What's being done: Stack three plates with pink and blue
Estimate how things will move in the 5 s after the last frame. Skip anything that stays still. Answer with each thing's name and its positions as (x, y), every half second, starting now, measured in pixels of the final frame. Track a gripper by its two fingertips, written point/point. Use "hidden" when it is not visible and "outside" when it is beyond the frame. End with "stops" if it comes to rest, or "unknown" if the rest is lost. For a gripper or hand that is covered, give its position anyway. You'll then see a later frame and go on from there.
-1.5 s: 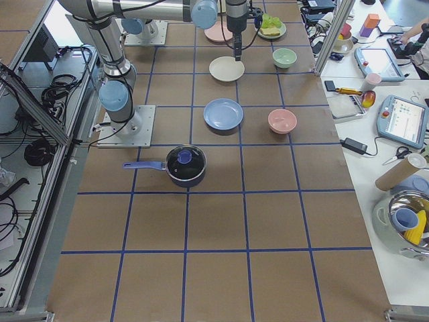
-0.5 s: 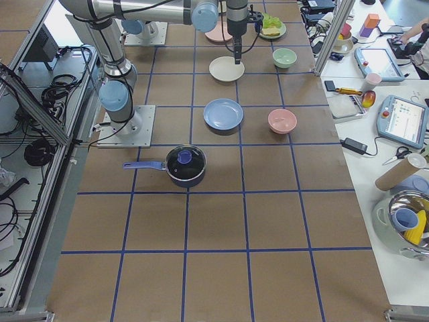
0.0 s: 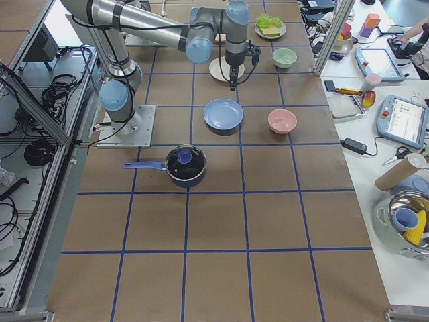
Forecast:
robot's left gripper: outside outside/(227, 7) (227, 12)/(228, 20) (228, 19)/(230, 27) (229, 27)/(230, 33) (226, 29)/(227, 35) (225, 32)/(226, 37) (224, 34)/(225, 39) (223, 36)/(224, 40) (224, 38)/(224, 39) (225, 36)/(226, 36)
robot's right gripper: (234, 78)/(232, 92) (234, 98)/(232, 113) (233, 114)/(231, 129) (229, 122)/(227, 136) (227, 126)/(226, 135) (226, 130)/(226, 132) (226, 127)/(225, 129) (226, 126)/(226, 127) (227, 126)/(227, 127) (229, 124)/(229, 125) (230, 123)/(230, 124)

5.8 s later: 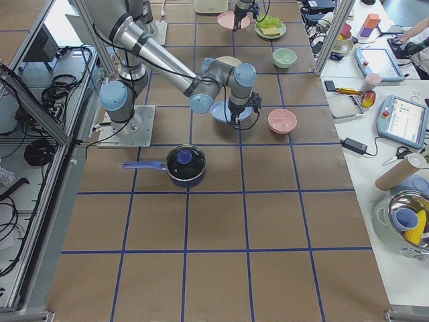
pink plate: (233, 20) (239, 23) (237, 33) (235, 44) (233, 53) (230, 58) (230, 61) (229, 62) (228, 64) (227, 65) (227, 67)
robot's left gripper: (233, 28)/(233, 28) (240, 32)/(240, 32) (238, 42)/(238, 43) (238, 53)/(238, 54) (237, 65)/(237, 66) (233, 70)/(234, 70) (232, 72)/(232, 72) (233, 74)/(233, 74) (233, 74)/(233, 75) (232, 72)/(233, 76) (235, 56)/(239, 69)

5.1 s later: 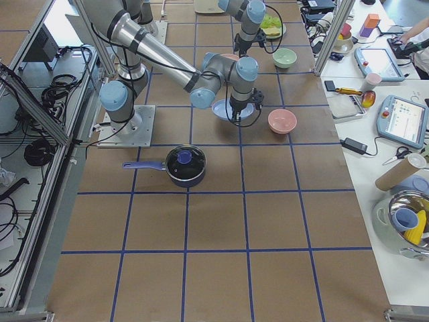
blue plate: (233, 109) (232, 96) (232, 84) (231, 75) (229, 69) (227, 64) (227, 62) (227, 64) stops
robot's left gripper: (236, 52)/(240, 66) (244, 25)/(247, 39) (245, 8)/(245, 21) outside/(234, 10) outside/(225, 5) outside/(220, 9) outside/(218, 8) outside/(220, 4) outside/(222, 1) outside outside
robot's right gripper: (234, 121)/(234, 122) (232, 111)/(231, 112) (229, 94)/(229, 95) (227, 77)/(227, 78) (226, 67)/(226, 68) (225, 67)/(225, 68) (224, 68)/(224, 68) (225, 68)/(225, 69) (227, 67)/(227, 71) (239, 61)/(238, 68) (245, 45)/(245, 55)

